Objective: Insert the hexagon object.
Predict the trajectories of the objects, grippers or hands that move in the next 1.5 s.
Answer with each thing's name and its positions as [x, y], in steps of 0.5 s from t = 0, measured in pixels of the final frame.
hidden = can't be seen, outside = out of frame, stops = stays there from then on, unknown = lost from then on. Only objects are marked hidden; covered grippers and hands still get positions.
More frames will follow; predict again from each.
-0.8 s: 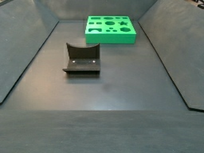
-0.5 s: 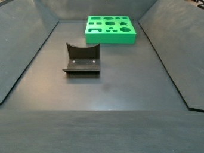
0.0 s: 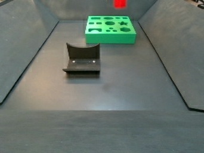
red hexagonal peg: [120, 1] [124, 10] [127, 19] [126, 20]

